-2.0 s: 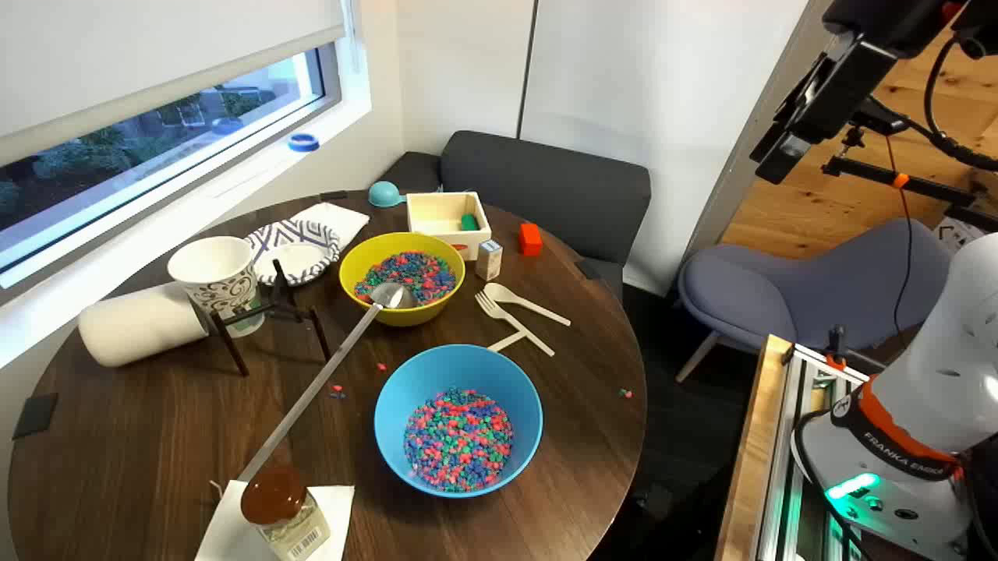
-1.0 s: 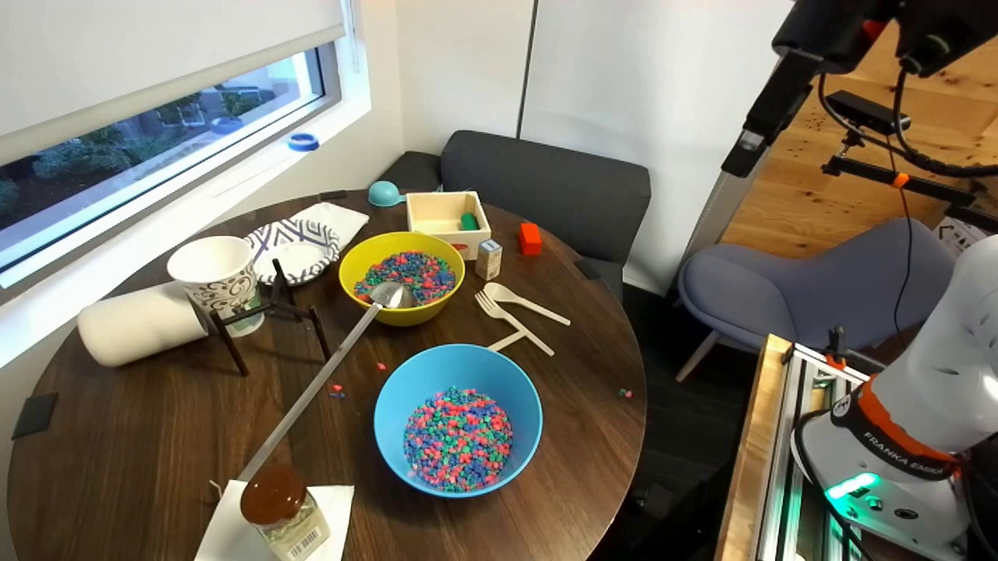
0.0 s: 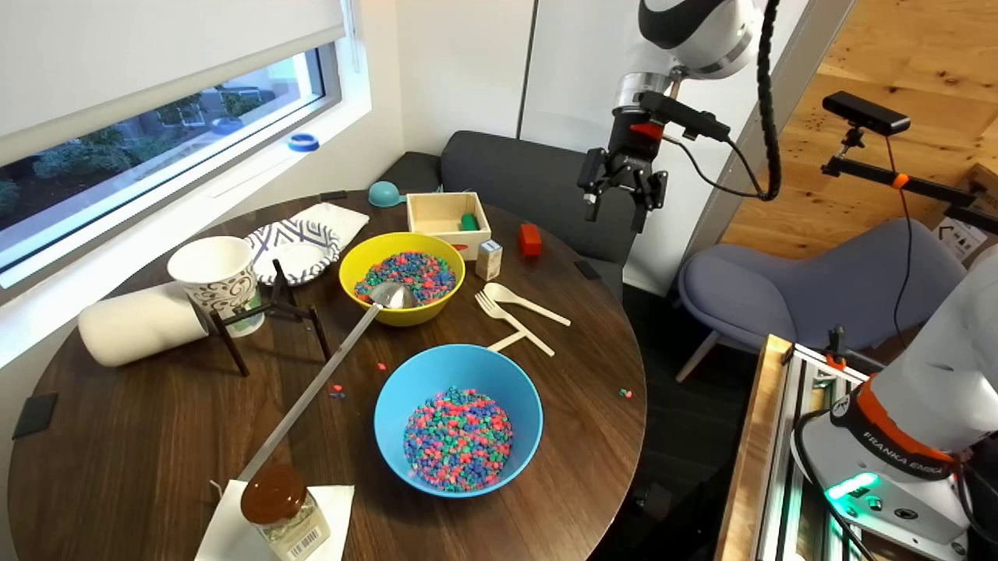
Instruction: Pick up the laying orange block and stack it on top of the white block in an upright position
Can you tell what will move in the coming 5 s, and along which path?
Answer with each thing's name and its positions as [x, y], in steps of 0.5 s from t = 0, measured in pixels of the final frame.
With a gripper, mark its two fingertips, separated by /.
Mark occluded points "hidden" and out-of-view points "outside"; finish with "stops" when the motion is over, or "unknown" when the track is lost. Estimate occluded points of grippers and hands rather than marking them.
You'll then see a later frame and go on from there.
orange block: [530, 238] [530, 238] [530, 238] [530, 238] [530, 238] [530, 238] [529, 238] [531, 221] [535, 181] [505, 127] [502, 108]
gripper: [636, 233]/[594, 223] [612, 230]/[567, 217] [609, 228]/[564, 215] [587, 229]/[544, 217] [574, 229]/[531, 221] [558, 231]/[517, 225] [540, 236]/[520, 233] [539, 232]/[523, 230] [549, 175]/[531, 176] [512, 120]/[493, 115] [513, 102]/[491, 94]

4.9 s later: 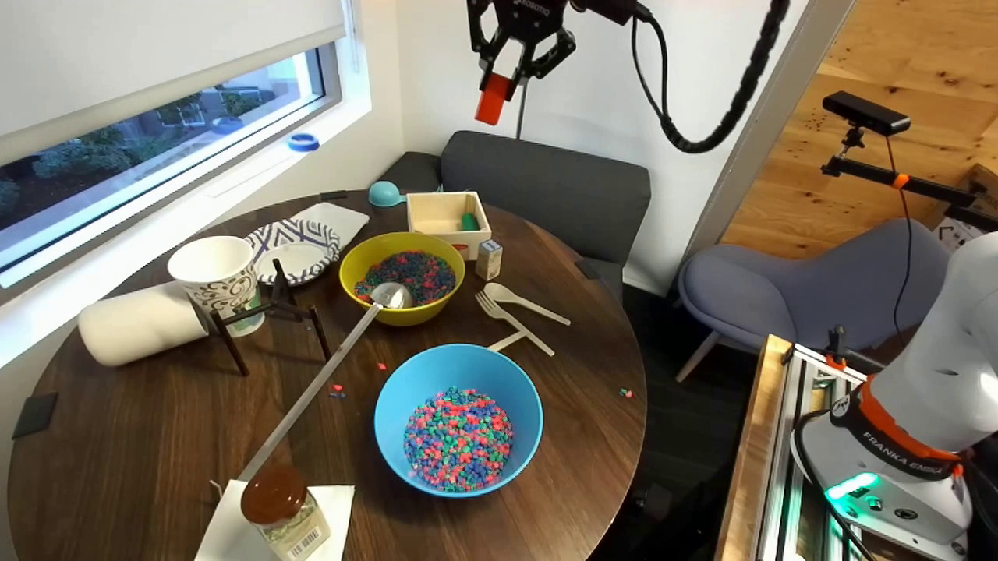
orange block: [493, 98] [550, 159] [547, 168] [525, 184] [502, 206] [494, 225] [490, 229] [489, 232] [489, 234] [493, 231] [497, 227]
gripper: [506, 96]/[484, 88] [570, 160]/[547, 158] [572, 165]/[549, 164] [533, 177]/[512, 180] [510, 191]/[489, 197] [503, 217]/[484, 223] [497, 220]/[478, 227] [497, 225]/[479, 232] [496, 226]/[479, 233] [502, 225]/[485, 231] [508, 220]/[491, 226]

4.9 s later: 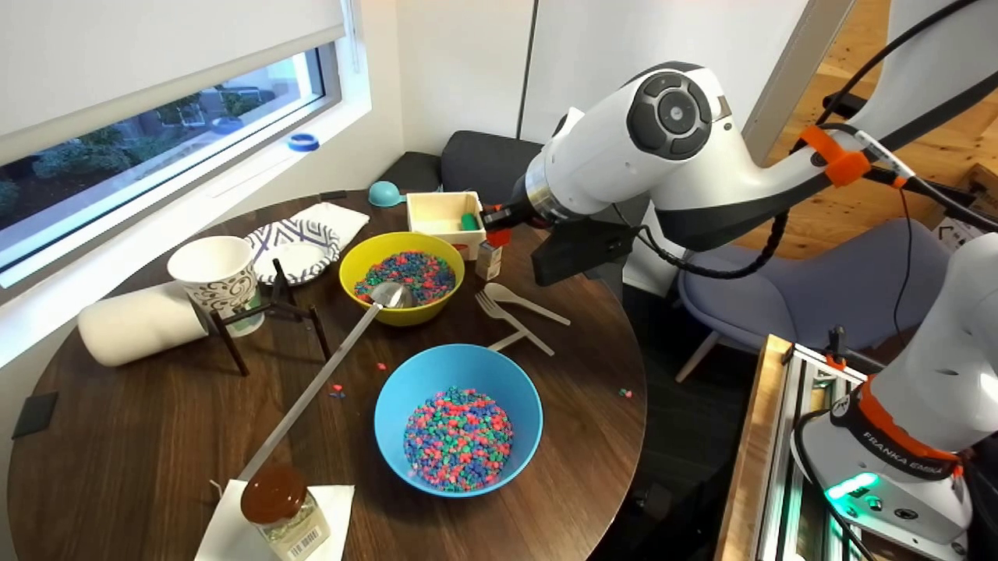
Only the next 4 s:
gripper: [508, 221]/[491, 227] [505, 218]/[489, 223] [503, 216]/[487, 222] [499, 220]/[483, 227] [502, 225]/[487, 233] [503, 224]/[488, 232] [503, 222]/[488, 230] [513, 213]/[476, 232] [525, 203]/[483, 223]

